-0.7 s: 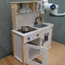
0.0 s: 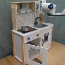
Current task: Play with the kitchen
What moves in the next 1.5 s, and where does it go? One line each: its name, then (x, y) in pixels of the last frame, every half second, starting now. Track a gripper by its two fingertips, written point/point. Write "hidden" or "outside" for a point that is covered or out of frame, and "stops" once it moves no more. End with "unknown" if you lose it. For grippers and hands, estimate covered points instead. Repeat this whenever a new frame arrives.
gripper: (38, 6)/(38, 6) (37, 6)/(37, 6) (36, 6)/(36, 6) (36, 4)/(36, 7)

